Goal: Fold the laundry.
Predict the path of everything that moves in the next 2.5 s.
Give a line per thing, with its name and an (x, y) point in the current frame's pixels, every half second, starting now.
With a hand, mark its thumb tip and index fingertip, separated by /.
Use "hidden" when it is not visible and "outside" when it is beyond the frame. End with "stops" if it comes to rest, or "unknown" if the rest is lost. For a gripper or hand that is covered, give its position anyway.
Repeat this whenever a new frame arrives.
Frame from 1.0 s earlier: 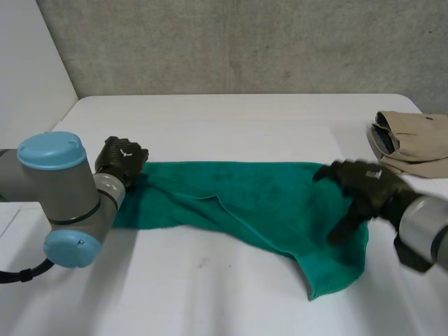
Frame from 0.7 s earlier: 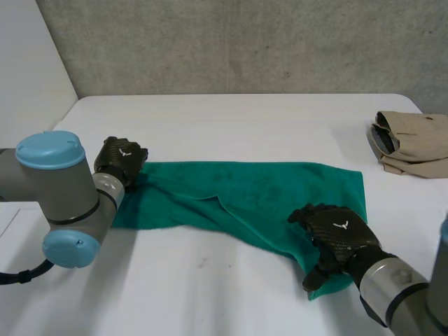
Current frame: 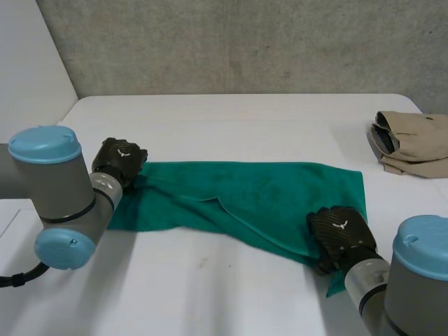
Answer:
green towel: (260, 208) (256, 185) (244, 207) (254, 75) (240, 157) (228, 239)
left robot hand: (135, 181)/(141, 172) (96, 181)/(104, 167) (123, 200)/(132, 187) (95, 71)/(100, 57) (95, 177)/(104, 162) (100, 276)/(112, 260)
right robot hand: (318, 270)/(312, 242) (423, 183)/(407, 162) (385, 189)/(365, 176) (402, 51)/(394, 37) (407, 164)/(392, 147) (409, 269)/(386, 251)

